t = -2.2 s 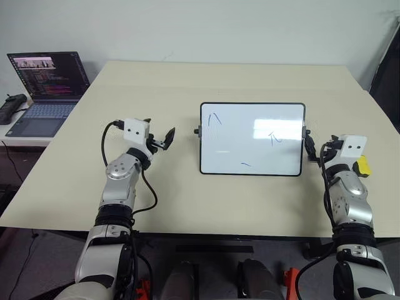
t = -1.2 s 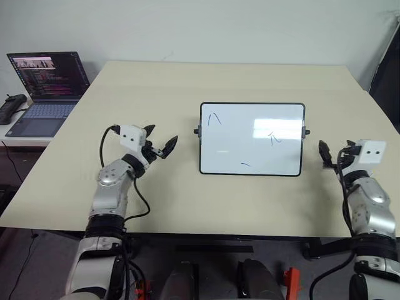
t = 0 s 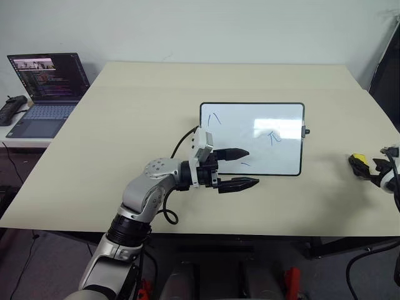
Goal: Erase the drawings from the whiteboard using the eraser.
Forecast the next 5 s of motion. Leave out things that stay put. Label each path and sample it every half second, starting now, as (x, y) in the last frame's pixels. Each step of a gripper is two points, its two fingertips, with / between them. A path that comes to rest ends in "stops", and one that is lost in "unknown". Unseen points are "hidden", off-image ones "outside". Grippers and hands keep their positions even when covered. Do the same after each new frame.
yellow and black eraser: (360, 164) (358, 164) (355, 162) (350, 161) (346, 161) (346, 161) (346, 161) (346, 161) (349, 156) (312, 135) (208, 103)
left gripper: (249, 153)/(259, 181) (250, 153)/(260, 181) (249, 153)/(259, 181) (248, 153)/(258, 180) (248, 154)/(258, 181) (248, 154)/(258, 182) (247, 155)/(257, 182) (247, 156)/(257, 183) (244, 155)/(254, 182) (221, 151)/(232, 176) (176, 146)/(191, 164)
right gripper: (349, 158)/(373, 159) (348, 159)/(366, 161) (351, 159)/(361, 160) (352, 159)/(363, 159) (344, 157)/(362, 158) (338, 152)/(359, 153) (333, 155)/(356, 154) (333, 159)/(352, 158) (341, 154)/(355, 153) (305, 136)/(318, 132) (202, 108)/(211, 96)

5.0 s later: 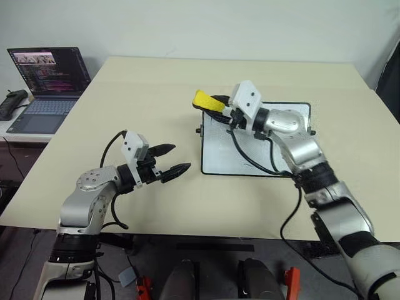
yellow and black eraser: (208, 103) (218, 118) (212, 128) (227, 107) (222, 123) (283, 141) (328, 148) (332, 150) (335, 152) (273, 142) (249, 150)
left gripper: (176, 146)/(191, 164) (176, 144)/(193, 163) (179, 139)/(196, 159) (180, 137)/(197, 157) (180, 134)/(196, 154) (173, 131)/(189, 152) (170, 128)/(185, 150) (174, 125)/(189, 149) (177, 123)/(190, 148) (179, 127)/(193, 151) (180, 134)/(192, 157)
right gripper: (202, 108)/(211, 96) (211, 121)/(219, 112) (207, 133)/(213, 123) (222, 111)/(232, 103) (216, 128)/(224, 119) (277, 148)/(284, 136) (322, 156)/(330, 142) (325, 159)/(333, 144) (328, 161)/(336, 146) (267, 150)/(276, 137) (244, 156)/(251, 145)

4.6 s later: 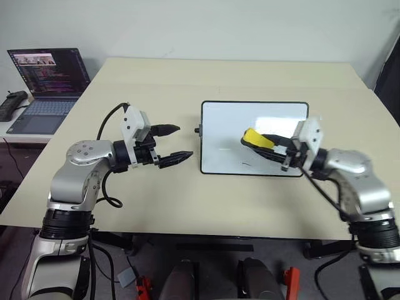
yellow and black eraser: (258, 139) (247, 153) (253, 161) (252, 169) (245, 155) (273, 142) (325, 134) (312, 123) (285, 121) (275, 136) (277, 139)
left gripper: (180, 128)/(193, 152) (180, 135)/(192, 159) (178, 137)/(191, 161) (178, 135)/(191, 159) (179, 134)/(192, 158) (178, 132)/(191, 156) (174, 129)/(187, 154) (176, 128)/(189, 154) (179, 127)/(192, 154) stops
right gripper: (252, 148)/(261, 135) (242, 158)/(249, 147) (248, 165)/(254, 155) (249, 174)/(253, 163) (241, 160)/(246, 149) (268, 148)/(275, 135) (318, 141)/(327, 127) (306, 130)/(316, 118) (278, 126)/(291, 116) (269, 141)/(279, 131) (272, 143)/(282, 134)

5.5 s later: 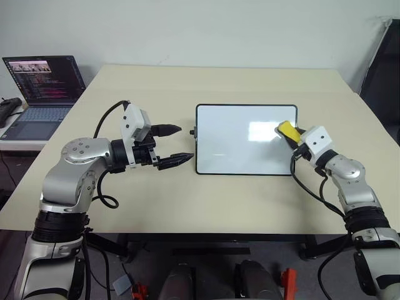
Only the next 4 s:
yellow and black eraser: (289, 133) (263, 159) (266, 148) (263, 152) (255, 163) (340, 152) (366, 162) (356, 162) (356, 163)
left gripper: (182, 129)/(194, 154) (184, 128)/(196, 154) (184, 128)/(197, 154) (187, 128)/(199, 154) (191, 128)/(202, 154) (241, 142)/(252, 170) (259, 149)/(270, 178) (224, 124)/(240, 149) (167, 95)/(191, 112)
right gripper: (283, 136)/(294, 128) (258, 164)/(267, 154) (262, 153)/(271, 144) (259, 157)/(267, 148) (251, 168)/(259, 159) (333, 157)/(346, 150) (358, 162)/(374, 160) (344, 139)/(368, 135) (327, 127)/(354, 121)

